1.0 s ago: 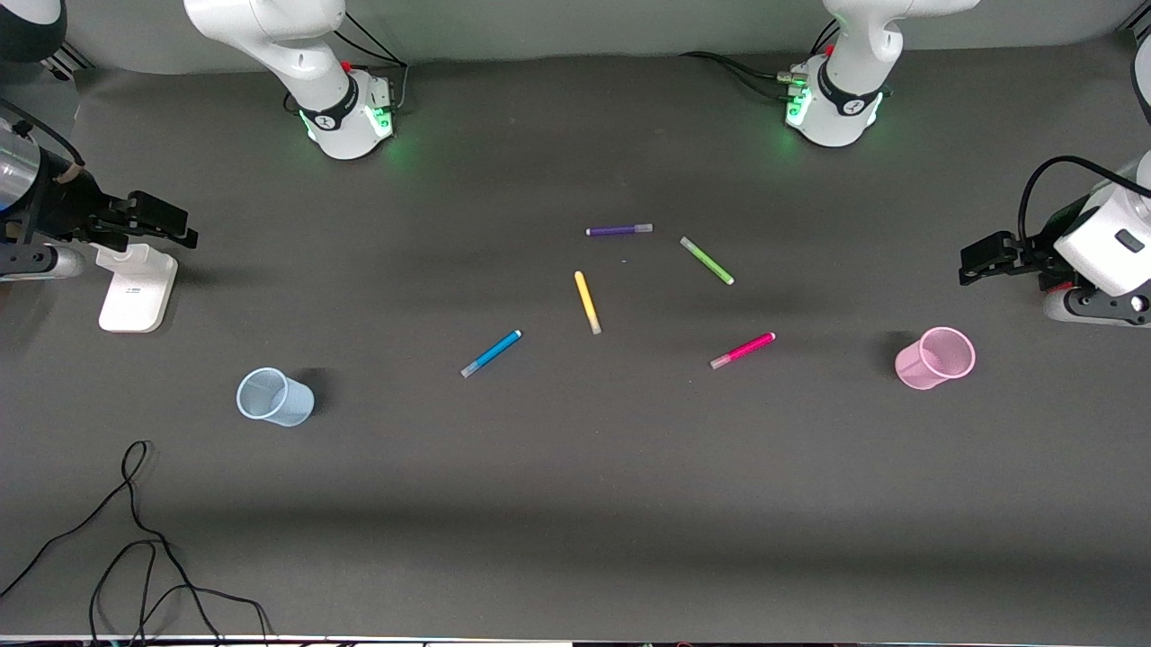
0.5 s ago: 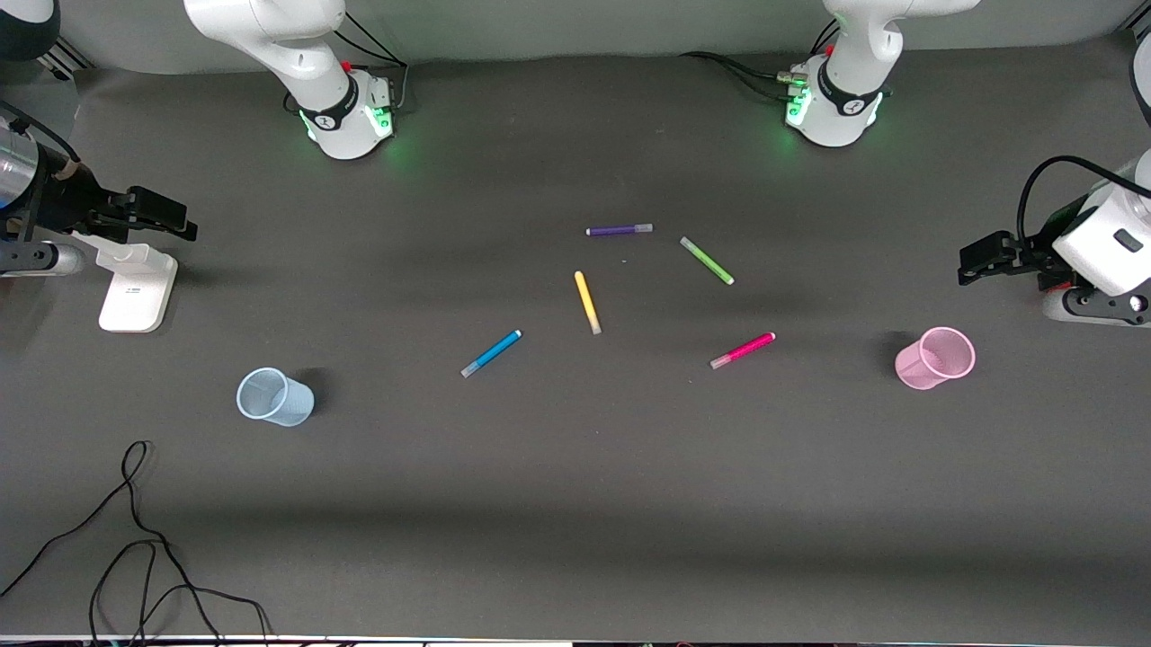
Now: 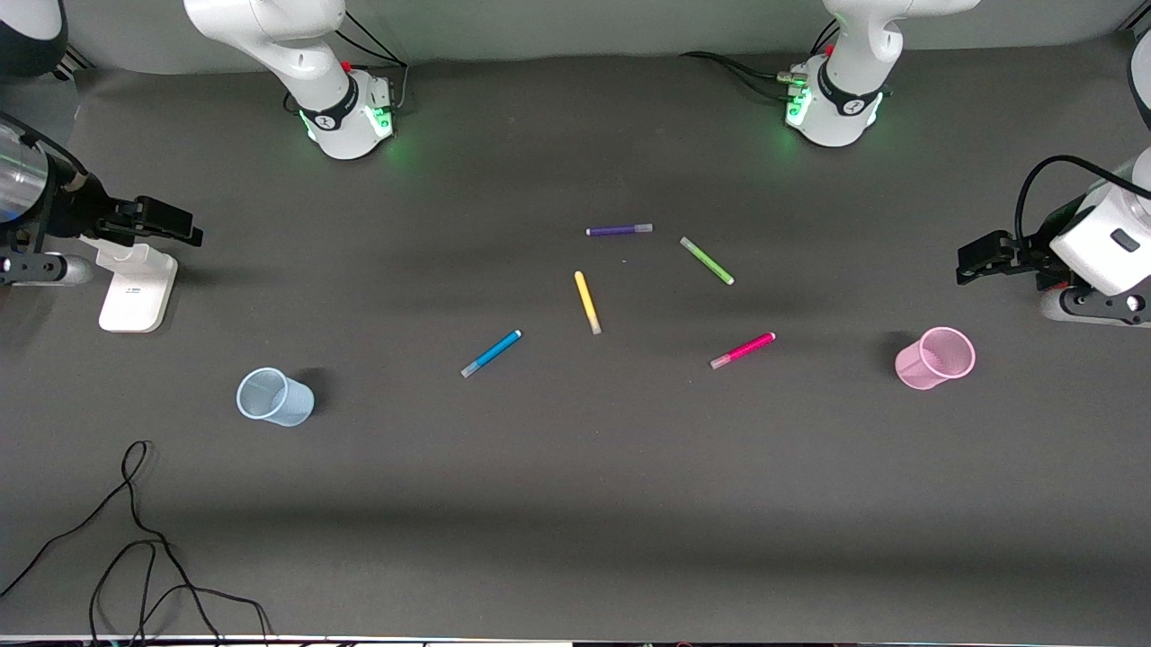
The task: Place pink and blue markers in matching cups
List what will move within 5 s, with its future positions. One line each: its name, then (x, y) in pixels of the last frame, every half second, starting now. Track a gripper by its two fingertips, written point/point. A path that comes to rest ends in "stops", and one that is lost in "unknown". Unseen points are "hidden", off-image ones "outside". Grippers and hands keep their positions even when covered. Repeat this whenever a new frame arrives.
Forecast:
blue marker: (491, 354) (491, 354) (491, 354) (491, 354) (491, 354) (491, 354) (491, 354) (490, 354) (446, 363) (345, 383) (221, 334)
robot's left gripper: (960, 278)/(1034, 284) (934, 275)/(1008, 285) (839, 246)/(902, 280) (794, 243)/(841, 290) (787, 258)/(829, 303) (770, 284)/(806, 324) (752, 300)/(783, 338) (746, 308)/(774, 345) (745, 316)/(771, 350) (755, 333)/(766, 346) (763, 341)/(770, 349)
robot's right gripper: (136, 240)/(199, 240) (178, 241)/(235, 248) (298, 288)/(342, 317) (389, 335)/(419, 376) (453, 340)/(474, 383) (486, 322)/(508, 362) (497, 327)/(512, 352) (502, 332)/(511, 346) (485, 357)/(488, 365) (357, 377)/(358, 387) (235, 318)/(238, 328)

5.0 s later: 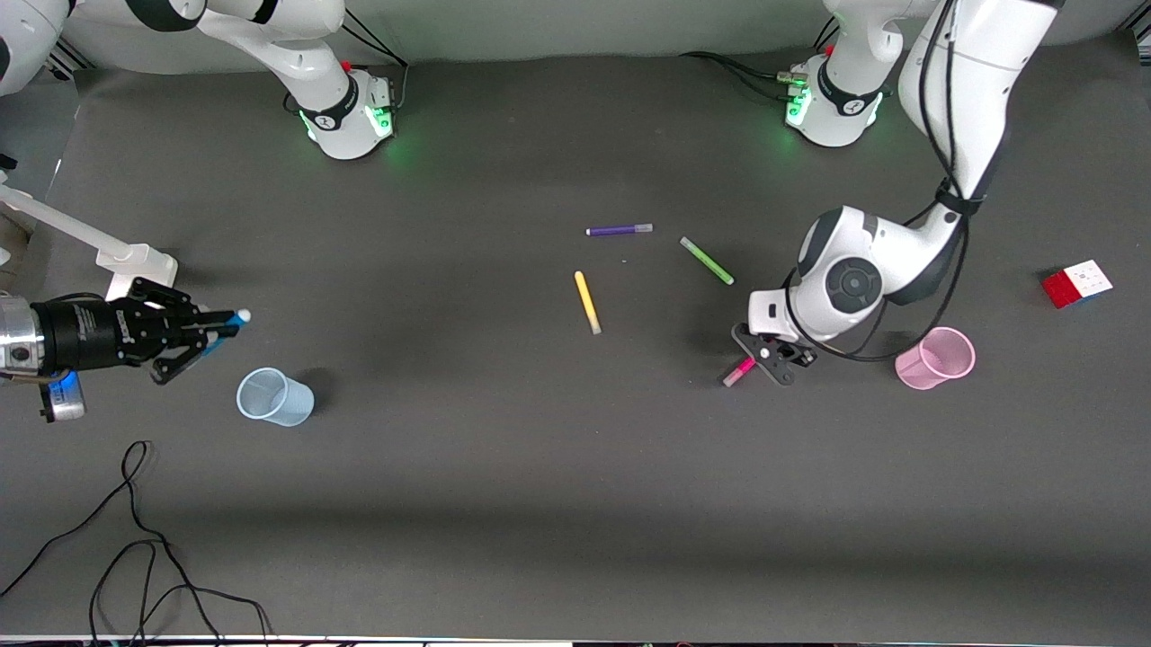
blue marker: (221, 334) (237, 330) (248, 338) (258, 348) (268, 358) (272, 367) (266, 390) stops
pink marker: (750, 361) (808, 366) (890, 350) (975, 330) (1000, 316) (978, 327) (960, 331) (948, 334) (935, 354) stops
robot's left gripper: (763, 341)/(770, 349) (812, 338)/(820, 345) (941, 306)/(952, 312) (1020, 295)/(1033, 297) (995, 284)/(1008, 284) (974, 296)/(986, 296) (960, 300)/(970, 299) (949, 302)/(959, 302) (947, 313)/(981, 311) (973, 328)/(1035, 325) (1007, 328)/(1078, 325)
robot's right gripper: (235, 318)/(238, 328) (247, 304)/(252, 311) (244, 315)/(248, 322) (261, 328)/(264, 333) (273, 335)/(276, 341) (278, 343)/(283, 350) (250, 347)/(268, 376) (210, 345)/(235, 375) (133, 326)/(181, 342) (64, 268)/(120, 275) (85, 267)/(144, 272)

